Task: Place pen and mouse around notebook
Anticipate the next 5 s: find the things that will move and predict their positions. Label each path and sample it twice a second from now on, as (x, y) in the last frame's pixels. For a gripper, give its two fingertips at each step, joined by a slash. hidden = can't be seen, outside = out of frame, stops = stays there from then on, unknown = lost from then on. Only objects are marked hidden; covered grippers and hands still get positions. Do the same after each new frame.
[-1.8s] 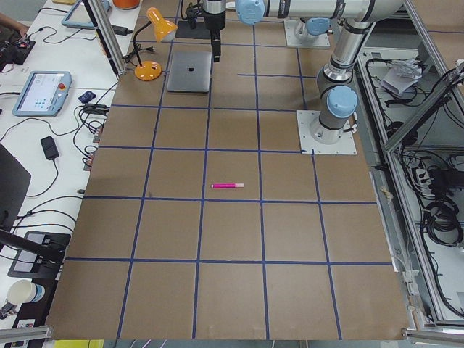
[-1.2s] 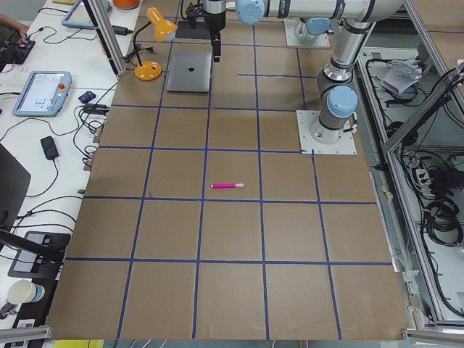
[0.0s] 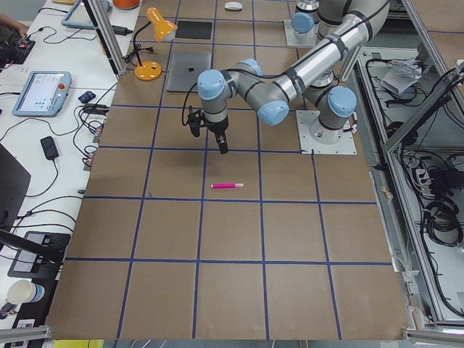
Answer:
pink pen: (227, 186) (227, 186) (227, 186) (227, 186) (227, 186) (227, 181) (227, 167) (228, 139) (228, 105) (228, 88) (228, 70)
white computer mouse: (233, 6) (233, 6) (233, 6) (233, 6) (233, 6) (233, 6) (233, 5) (230, 3) (221, 3) (206, 11) (192, 19)
robot's left gripper: (224, 151)/(219, 133) (226, 186)/(222, 168) (229, 193)/(225, 175) (229, 191)/(227, 180) (229, 189)/(228, 183) (227, 190)/(227, 186) (227, 179)/(227, 176) (228, 140)/(227, 137) (231, 99)/(229, 97) (230, 78)/(227, 77) (231, 72)/(227, 71)
robot's right gripper: outside outside outside outside (232, 7)/(233, 1) (234, 11)/(235, 4) (234, 11)/(235, 5) (233, 9)/(234, 4) (223, 8)/(223, 3) (210, 16)/(210, 10) (194, 26)/(195, 20)

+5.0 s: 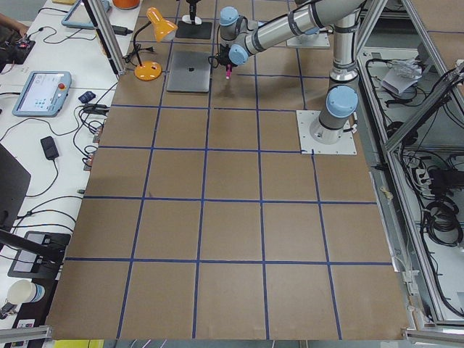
robot's left gripper: (231, 71)/(228, 71) (235, 72)/(232, 71) (236, 75)/(233, 75) (239, 73)/(228, 71) (231, 68)/(215, 64) (230, 79)/(217, 68) (237, 80)/(232, 66) (232, 71)/(231, 56) (231, 71)/(230, 57) (229, 68)/(228, 53) (223, 65)/(222, 50)
robot's right gripper: (193, 26)/(194, 21) (194, 32)/(195, 27) (195, 33)/(196, 28) (195, 33)/(196, 26) (196, 26)/(198, 18) (206, 10)/(207, 0) outside outside stops

